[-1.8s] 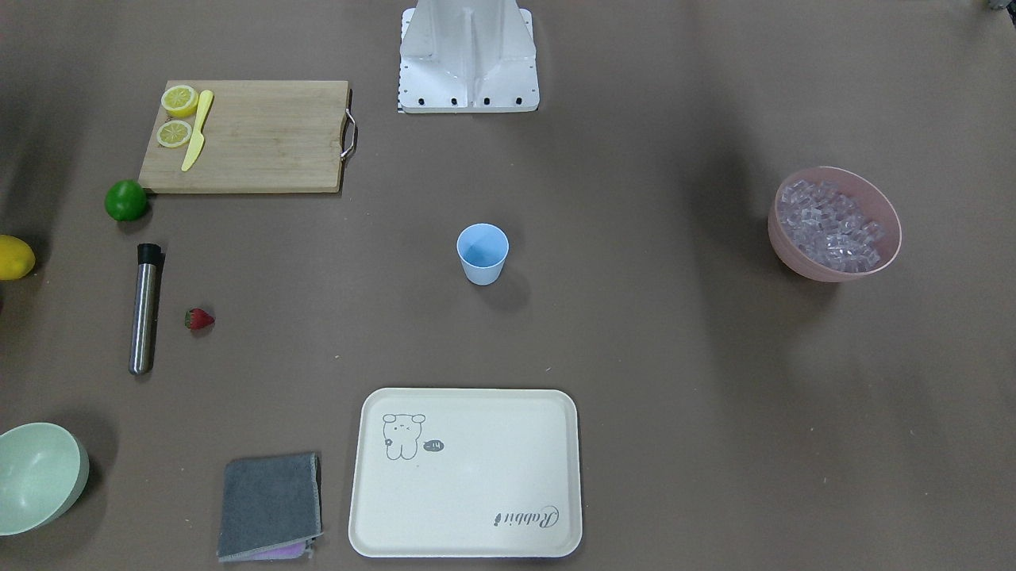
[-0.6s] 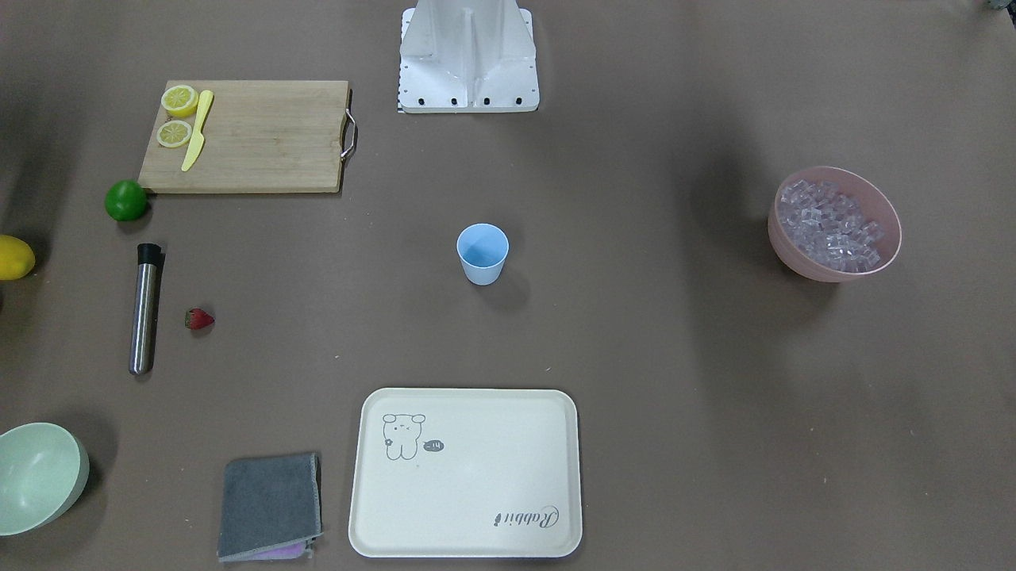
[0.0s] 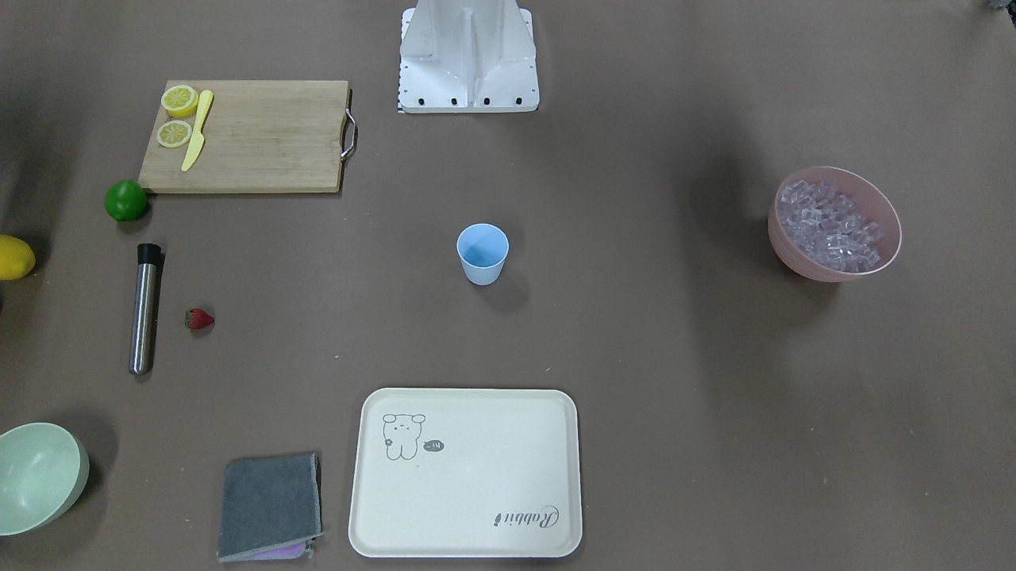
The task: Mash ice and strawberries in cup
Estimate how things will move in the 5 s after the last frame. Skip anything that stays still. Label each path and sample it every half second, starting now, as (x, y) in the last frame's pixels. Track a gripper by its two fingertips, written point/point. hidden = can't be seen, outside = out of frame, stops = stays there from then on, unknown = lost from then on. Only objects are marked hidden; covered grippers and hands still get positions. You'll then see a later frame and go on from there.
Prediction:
robot's left gripper: outside outside outside/(965, 252) (932, 230)/(879, 236) (890, 200)/(845, 217) (851, 185)/(815, 210) (836, 200)/(804, 225) (835, 208)/(808, 230) (834, 206)/(806, 228) (826, 204)/(798, 226) (825, 206)/(799, 226)

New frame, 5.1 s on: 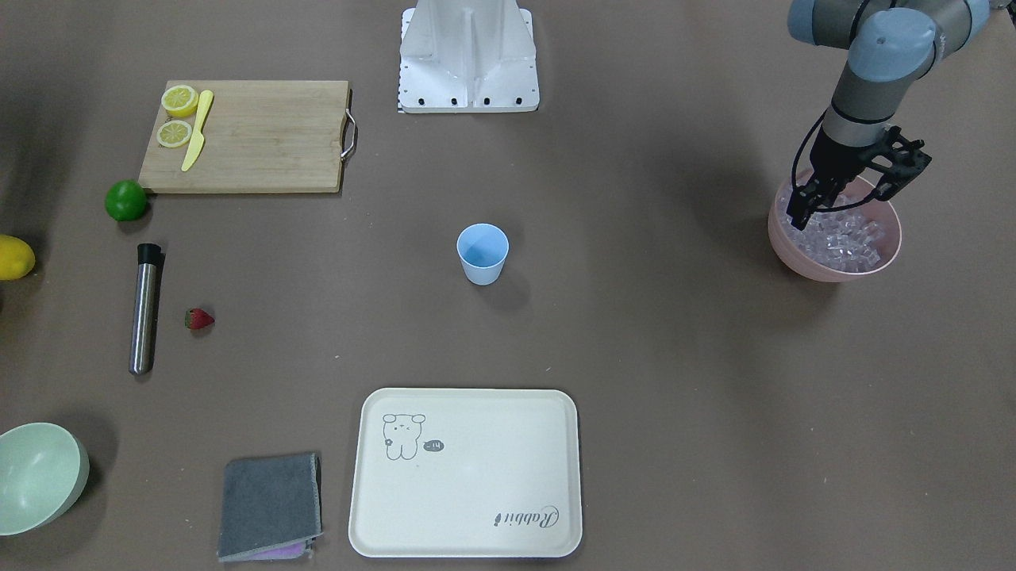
clear ice cube: (803, 217) (805, 217) (806, 217) (811, 215) (819, 211) (756, 213) (647, 219) (549, 225) (520, 231) (491, 237) hidden
robot's left gripper: (825, 206)/(798, 226) (823, 207)/(796, 227) (816, 213)/(802, 224) (818, 214)/(805, 224) (832, 205)/(818, 215) (822, 216)/(806, 223) (671, 239)/(652, 242) (552, 224)/(532, 224) (503, 234)/(483, 234) (495, 236)/(475, 236) (495, 238)/(467, 239)

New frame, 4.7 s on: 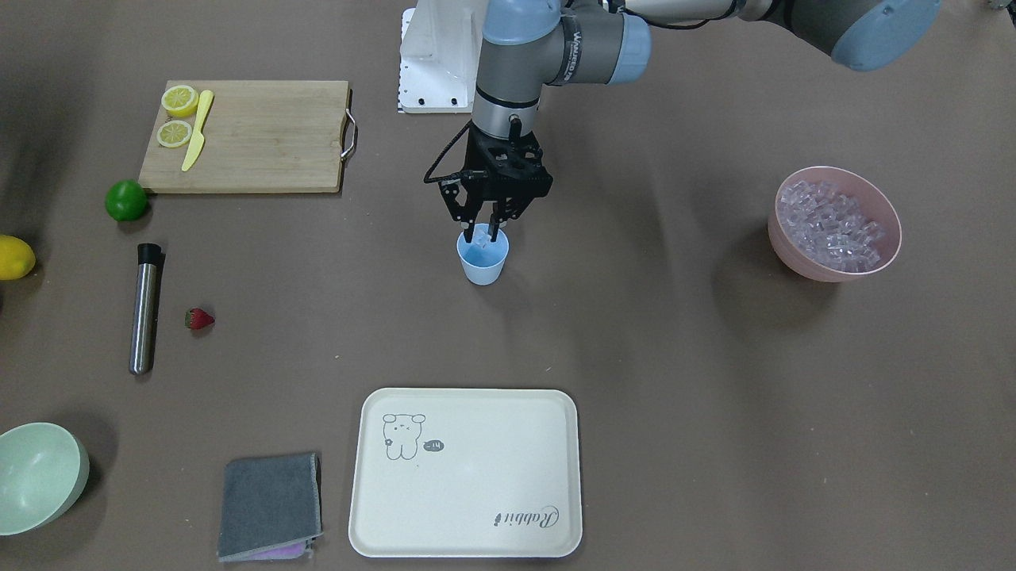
robot's left gripper: (491, 237)/(471, 238) (504, 234)/(458, 235) (563, 213)/(501, 212) (711, 217)/(645, 220) (813, 197)/(746, 201) (869, 221)/(804, 221) (907, 228)/(843, 228) (906, 230)/(843, 232) (888, 232)/(828, 234) stops

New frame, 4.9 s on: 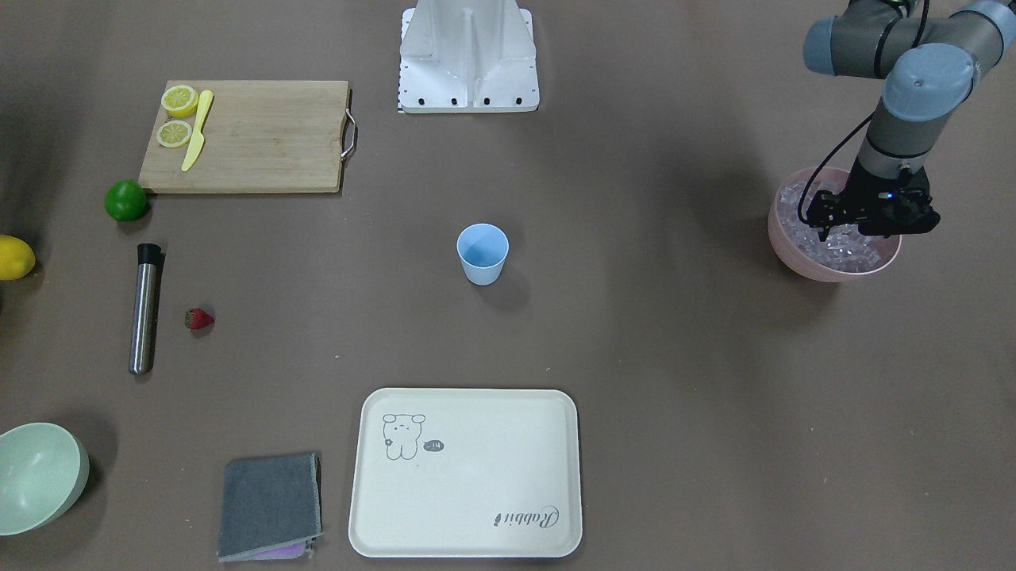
clear ice cube: (848, 243) (848, 242) (849, 241) (850, 240) (852, 237) (784, 242) (706, 248) (631, 253) (574, 247) (517, 241) (482, 242)
robot's left gripper: (882, 234)/(823, 237) (877, 236)/(822, 238) (869, 238)/(829, 240) (860, 237)/(835, 238) (857, 234)/(840, 234) (871, 231)/(852, 231) (798, 254)/(780, 254) (610, 244)/(593, 243) (522, 235)/(505, 233) (495, 237)/(479, 235) (498, 235)/(469, 232)

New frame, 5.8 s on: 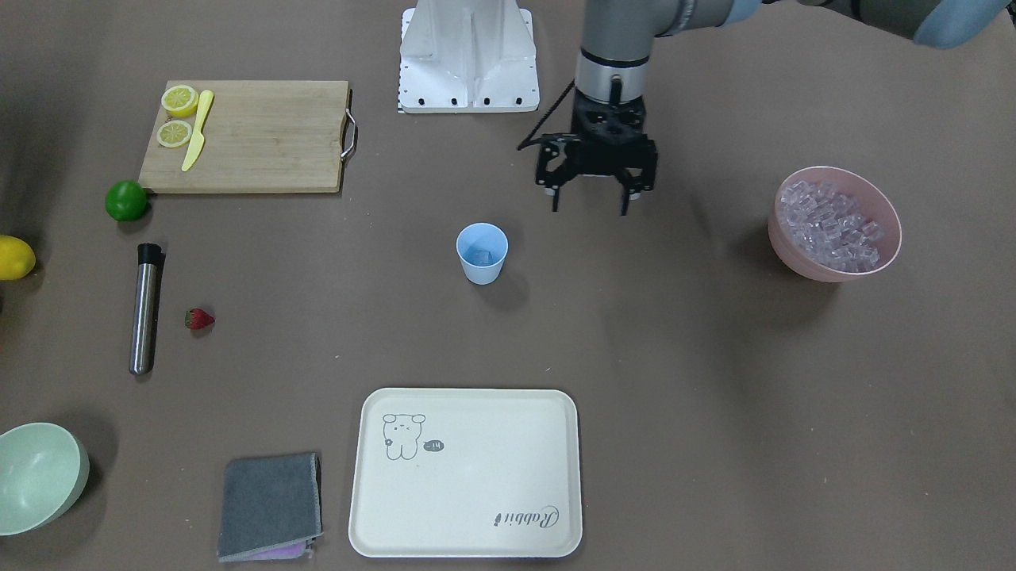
robot's left gripper: (650, 211)/(588, 209) (790, 199)/(728, 207) (865, 212)/(806, 217) (883, 222)/(825, 229) (881, 224)/(824, 232) (877, 225)/(820, 232) (867, 223)/(811, 229) (863, 223)/(813, 228) (863, 221)/(817, 227) (853, 223)/(825, 226) (856, 212)/(827, 215)

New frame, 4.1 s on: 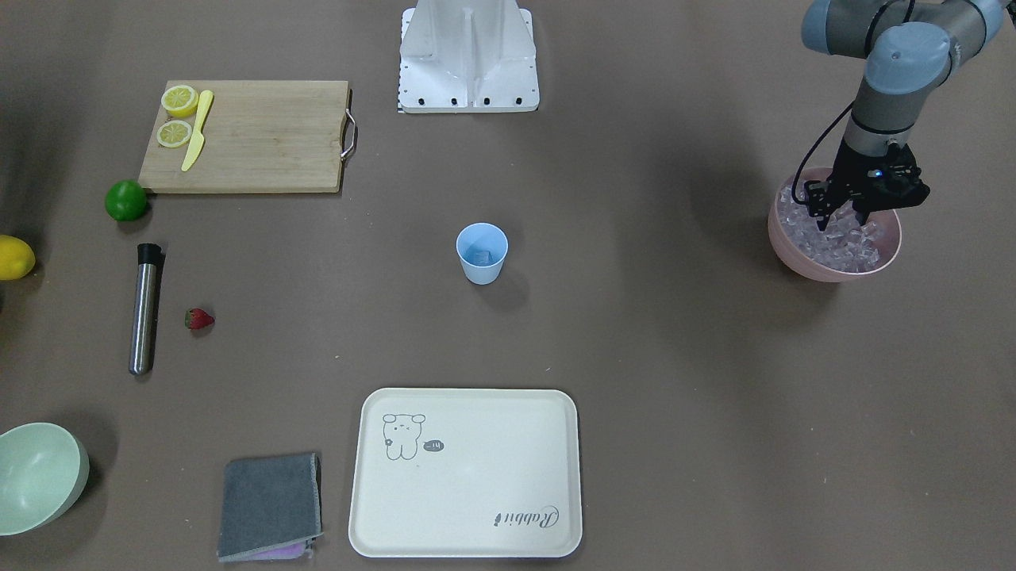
clump of clear ice cubes: (840, 228) (842, 223) (844, 218) (846, 213) (785, 222) (720, 232) (626, 231) (532, 230) (489, 231) (483, 233) (481, 238)
robot's left gripper: (861, 221)/(818, 226) (853, 222)/(825, 225) (858, 208)/(828, 211) (857, 209)/(827, 212) (843, 214)/(813, 215) (730, 230)/(702, 228) (565, 229)/(536, 227) (514, 225)/(485, 223) (497, 229)/(468, 228) stops

